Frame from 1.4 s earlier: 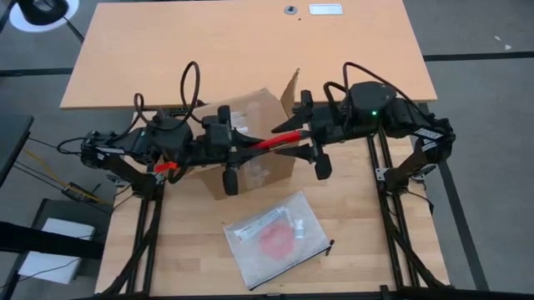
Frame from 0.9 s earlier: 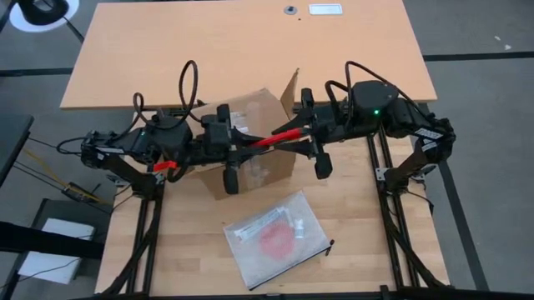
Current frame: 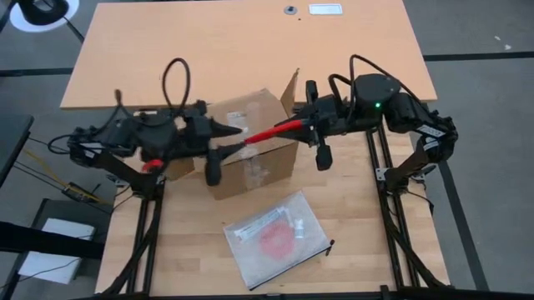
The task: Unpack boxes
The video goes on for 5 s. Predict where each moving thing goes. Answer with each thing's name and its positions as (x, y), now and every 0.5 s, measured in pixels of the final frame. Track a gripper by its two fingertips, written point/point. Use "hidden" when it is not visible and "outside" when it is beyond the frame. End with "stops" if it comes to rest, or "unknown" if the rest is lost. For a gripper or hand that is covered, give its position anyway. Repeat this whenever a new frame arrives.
red utility knife: (274, 132) (268, 138) (263, 144) (260, 148) (262, 148) stops
robot's left gripper: (244, 130)/(248, 143) (216, 153)/(220, 164) (221, 160)/(225, 171) (221, 160)/(225, 171) (221, 160)/(225, 171) (221, 160)/(225, 170) (221, 160)/(226, 170) (221, 160)/(226, 170) (222, 160)/(226, 170) (230, 156)/(234, 167) (234, 156)/(238, 167)
robot's right gripper: (277, 134)/(276, 130) (264, 146)/(263, 142) (258, 148)/(257, 144) (260, 150)/(259, 146) (262, 152)/(261, 148) (266, 153)/(265, 149) stops

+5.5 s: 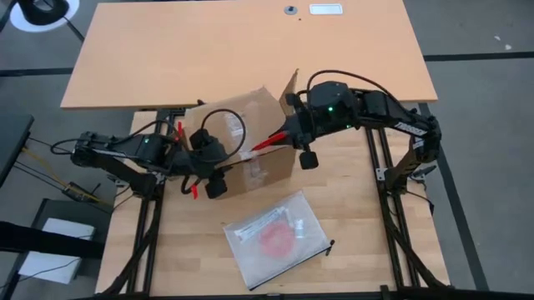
red utility knife: (271, 140) (269, 146) (269, 149) (277, 143) (293, 124) (300, 119) (308, 115) (323, 157) (339, 202) (345, 213) (345, 209)
robot's left gripper: (229, 159)/(232, 169) (228, 158)/(231, 169) (228, 158)/(232, 169) (227, 158)/(231, 169) (229, 151)/(233, 162) (228, 149)/(232, 160) (229, 148)/(233, 159) (229, 147)/(233, 159) (229, 154)/(233, 165) (219, 167)/(223, 177) (197, 171)/(202, 180)
robot's right gripper: (270, 143)/(269, 139) (270, 148)/(268, 144) (267, 150)/(266, 146) (282, 146)/(281, 143) (292, 126)/(292, 122) (301, 121)/(302, 116) (308, 115)/(308, 110) (318, 154)/(318, 150) (341, 215)/(341, 212) (343, 212)/(346, 207) (330, 190)/(332, 179)

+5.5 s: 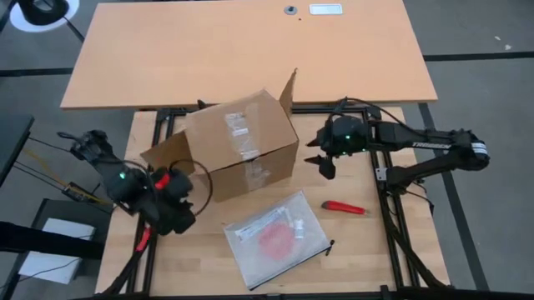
cardboard box: (236, 145) (233, 144) (244, 157) (259, 176) (262, 185) stops
red utility knife: (345, 208) (345, 208) (345, 208) (346, 213) (351, 233) (352, 233) (352, 234) (353, 233) (354, 229) (358, 226) (373, 225)
robot's left gripper: (189, 196)/(194, 204) (201, 182)/(207, 190) (212, 181)/(218, 188) (194, 149)/(202, 153) (216, 151)/(222, 158) (228, 166)/(233, 174) (228, 169)/(233, 178) (229, 171)/(233, 180) (231, 170)/(236, 178) (232, 172)/(237, 181) (235, 170)/(240, 179)
robot's right gripper: (305, 160)/(307, 146) (289, 160)/(290, 143) (295, 148)/(298, 134) (291, 127)/(300, 119) (324, 161)/(325, 148) (346, 198)/(354, 186) (358, 214)/(372, 209) (349, 229)/(362, 227) (351, 228)/(358, 226) (358, 226)/(364, 224) (370, 222)/(375, 217)

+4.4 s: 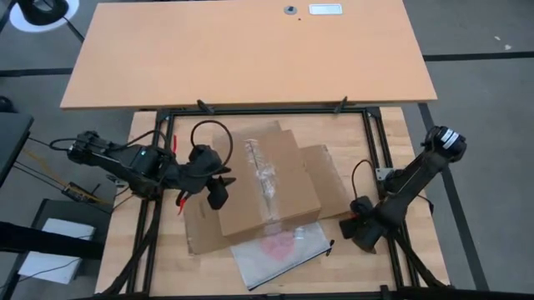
red utility knife: (355, 226) (370, 225) (379, 225) (366, 224) (353, 223) (349, 219) (346, 215) (342, 208) (321, 178) (305, 153) (311, 149)
robot's left gripper: (231, 170)/(236, 179) (235, 171)/(240, 180) (239, 165)/(244, 173) (284, 178)/(286, 189) (326, 191)/(326, 208) (334, 201)/(329, 218) (333, 205)/(331, 211) (327, 203)/(327, 206) (300, 176)/(301, 179) (283, 144)/(284, 146) (297, 139)/(297, 141)
robot's right gripper: (356, 227)/(362, 225) (366, 224)/(371, 220) (376, 228)/(379, 222) (359, 222)/(359, 214) (349, 228)/(348, 220) (341, 221)/(340, 215) (338, 219)/(337, 213) (360, 210)/(355, 201) (353, 178)/(352, 163) (329, 166)/(332, 144) (319, 148)/(327, 122)

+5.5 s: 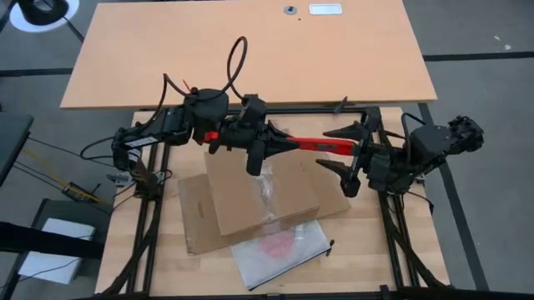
red utility knife: (318, 145) (318, 146) (317, 147) (315, 149) (314, 151) (313, 151) (310, 152) (306, 149) (309, 195) (312, 235) (318, 245)
robot's left gripper: (299, 144)/(300, 146) (299, 144)/(299, 146) (297, 147)/(298, 149) (296, 149)/(296, 151) (296, 149)/(296, 151) (296, 150)/(296, 152) (296, 149)/(296, 151) (293, 140)/(295, 146) (226, 141)/(228, 150) (227, 215)/(225, 225) (262, 219)/(261, 228)
robot's right gripper: (316, 159)/(322, 133) (316, 156)/(323, 129) (315, 156)/(323, 130) (309, 164)/(315, 139) (309, 165)/(315, 140) (308, 163)/(314, 139) (309, 158)/(313, 143) (309, 154)/(312, 143) (320, 176)/(322, 164) (317, 245)/(315, 234) (325, 248)/(324, 237)

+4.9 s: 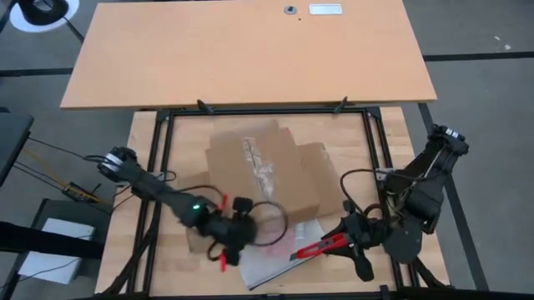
cardboard box: (260, 183) (260, 180) (260, 177) (254, 177) (248, 184) (247, 185) (247, 182) (248, 178) (248, 179) (246, 185) (244, 190)
red utility knife: (319, 247) (317, 238) (315, 228) (320, 205) (324, 198) (318, 196) (314, 197) (311, 198) (308, 202) (307, 205) (305, 206)
translucent zip pouch with pink item: (277, 239) (276, 235) (275, 230) (287, 222) (293, 220) (294, 219) (296, 215) stops
robot's left gripper: (256, 227)/(254, 237) (277, 188)/(279, 197) (229, 209)/(228, 218) (236, 229)/(234, 239) (257, 219)/(257, 228) (251, 225)/(250, 235) (244, 233)/(241, 242) (257, 219)/(254, 227) (260, 216)/(258, 224) (267, 219)/(265, 228) (266, 222)/(264, 231)
robot's right gripper: (324, 251)/(323, 240) (327, 227)/(328, 218) (313, 228)/(317, 220) (317, 210)/(322, 202) (327, 202)/(331, 194) (316, 200)/(322, 193) (312, 202)/(317, 195) (310, 205)/(315, 198) (307, 214)/(312, 206) (307, 220)/(310, 211) (317, 221)/(319, 212)

